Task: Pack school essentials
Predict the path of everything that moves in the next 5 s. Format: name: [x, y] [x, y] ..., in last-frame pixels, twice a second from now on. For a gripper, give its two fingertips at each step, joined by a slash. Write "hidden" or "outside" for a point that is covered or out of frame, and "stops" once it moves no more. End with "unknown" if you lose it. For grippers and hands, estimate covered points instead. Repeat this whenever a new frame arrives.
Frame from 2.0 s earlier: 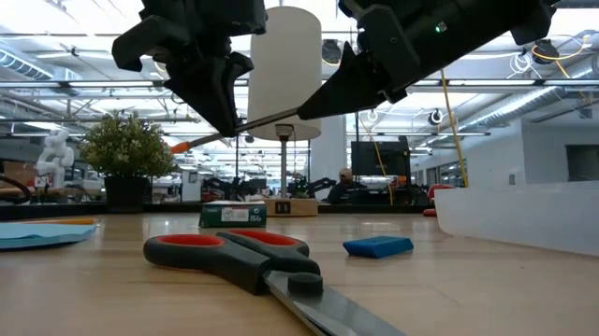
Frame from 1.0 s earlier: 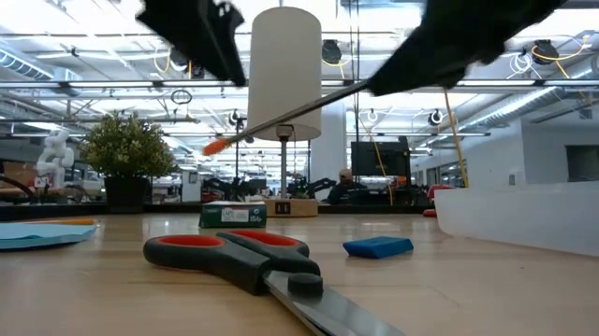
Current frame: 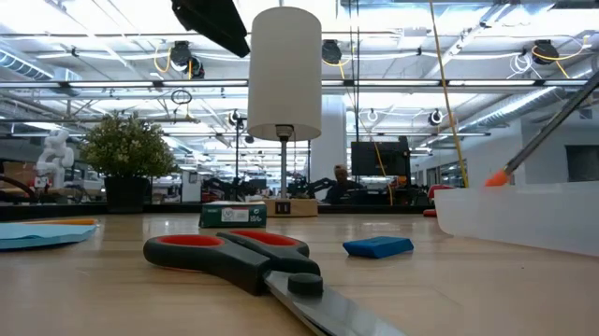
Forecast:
gray pencil with orange eraser cap: [554, 124] [556, 150] [557, 151] hidden hidden hidden hidden hidden hidden hidden hidden
yellow pencil with pink eraser cap: [49, 223] [49, 223] [49, 223] [49, 223] [49, 223] [49, 223] [49, 223] [51, 223] [65, 224] [67, 219] [84, 185]
robot's left gripper: [247, 53]/[244, 39] [267, 34]/[266, 14] [266, 32]/[265, 12] [259, 22]/outside [233, 40]/[229, 21] [90, 137]/[97, 132] outside outside outside outside outside
robot's right gripper: outside outside outside outside [553, 18]/[548, 26] [509, 5]/[503, 10] [455, 43]/[452, 45] [457, 37]/[452, 39] [465, 36]/[459, 39] [464, 34]/[458, 37] [441, 5]/[436, 11]

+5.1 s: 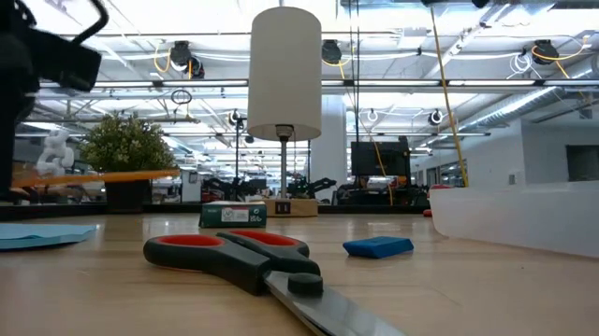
yellow pencil with pink eraser cap: [88, 177] [141, 113] [184, 77] [211, 81] [231, 85] [241, 87] [261, 85] [350, 72] [502, 50] [547, 147] hidden
robot's left gripper: [5, 189]/[5, 189] [92, 100]/[90, 100] [141, 106]/[138, 107] [169, 104]/[166, 105] [188, 95]/[185, 97] [192, 92]/[190, 94] [215, 67]/[195, 88] [209, 22]/[185, 44] [202, 32]/[181, 38] [208, 25]/[191, 22] [224, 20]/[213, 9]
robot's right gripper: outside outside [292, 17]/[304, 52] [243, 65]/[255, 102] [244, 79]/[253, 104] [249, 95]/[251, 100] [252, 97]/[253, 100] [365, 71]/[367, 74] outside outside outside

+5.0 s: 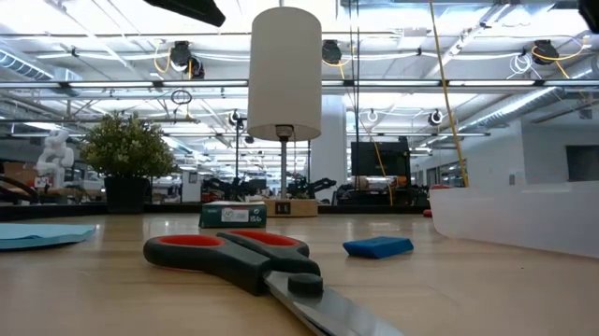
robot's left gripper: [224, 20]/[213, 9] [220, 23]/[209, 6] [222, 25]/[212, 9] [222, 25]/[212, 9] [222, 25]/[211, 9] [220, 27]/[206, 10] [211, 45]/[204, 28] [154, 99]/[135, 84] [143, 109]/[119, 96] stops
robot's right gripper: outside outside outside outside outside outside [492, 77]/[487, 80] [403, 78]/[398, 83] [391, 168]/[354, 182] [397, 225]/[351, 223] [390, 257]/[357, 251]

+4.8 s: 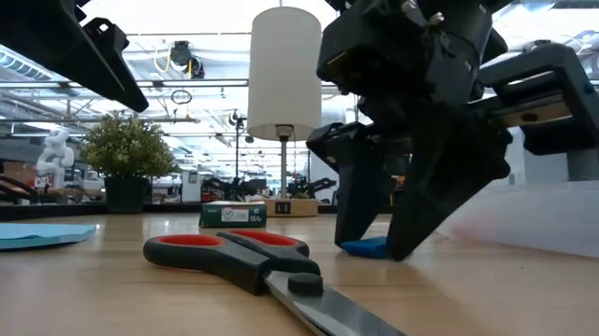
blue eraser: [378, 246] [379, 247] [373, 188] [459, 99] [578, 79] hidden hidden hidden hidden hidden hidden
robot's left gripper: [146, 108]/[121, 98] [147, 107]/[121, 97] [171, 74]/[140, 51] [177, 128]/[145, 123] [196, 137]/[162, 133] [202, 127]/[169, 120] [200, 128]/[160, 122] [187, 126]/[132, 121] [183, 162]/[85, 173] [213, 201]/[125, 227] [209, 209]/[118, 238]
robot's right gripper: [391, 255]/[347, 248] [381, 255]/[363, 252] [360, 203]/[344, 204] [455, 79]/[439, 92] [574, 78]/[560, 92] outside outside outside outside/[597, 169] [584, 82]/[561, 110] [524, 42]/[503, 68]

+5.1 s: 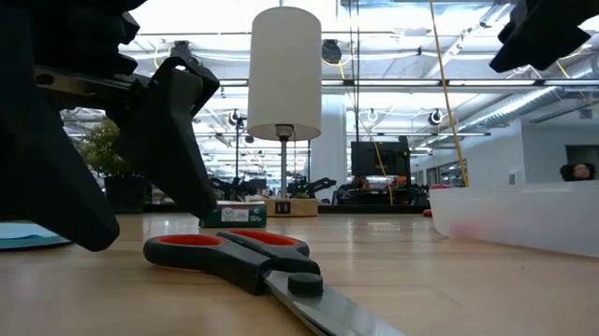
scissors with black and red handles: [271, 278] [271, 278] [279, 277] [329, 256] [341, 180] [336, 119] [346, 98] [345, 95] [337, 103] stops
robot's left gripper: [209, 209]/[117, 238] [201, 222]/[107, 255] [193, 257]/[141, 280] [188, 271]/[182, 274] [228, 174]/[225, 176] [260, 118]/[258, 119] [277, 112]/[276, 113] [291, 102]/[290, 102] [285, 112]/[286, 112] [289, 108]/[290, 108] [293, 103]/[294, 103]
robot's right gripper: [518, 37]/[496, 63] [510, 35]/[489, 59] [503, 34]/[484, 58] [503, 34]/[483, 57] [485, 33]/[470, 54] [433, 25]/[429, 47] [384, 51]/[385, 64] [360, 75]/[367, 76] [343, 87]/[351, 87] [344, 101]/[352, 101] [347, 101]/[350, 101]

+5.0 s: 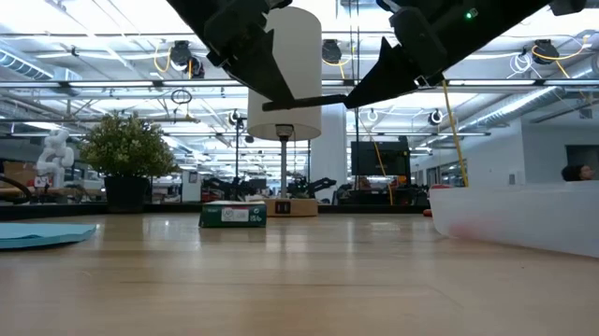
scissors with black and red handles: [340, 99] [343, 94] [408, 95] [490, 82] [560, 125] hidden hidden hidden hidden hidden hidden
robot's left gripper: [293, 103]/[294, 103] [293, 102]/[294, 96] [266, 19]/outside [245, 14]/outside [246, 11]/outside [248, 12]/outside [248, 12]/outside [240, 28]/[237, 10] [186, 117]/[180, 109] [186, 169]/[185, 173] [196, 202]/[193, 203]
robot's right gripper: [347, 101]/[350, 101] [353, 97]/[355, 98] [404, 107]/[405, 111] [526, 67]/[525, 78] outside outside outside [517, 100]/[518, 113] [462, 117]/[456, 115] [336, 96]/[346, 103] [309, 105]/[325, 115]

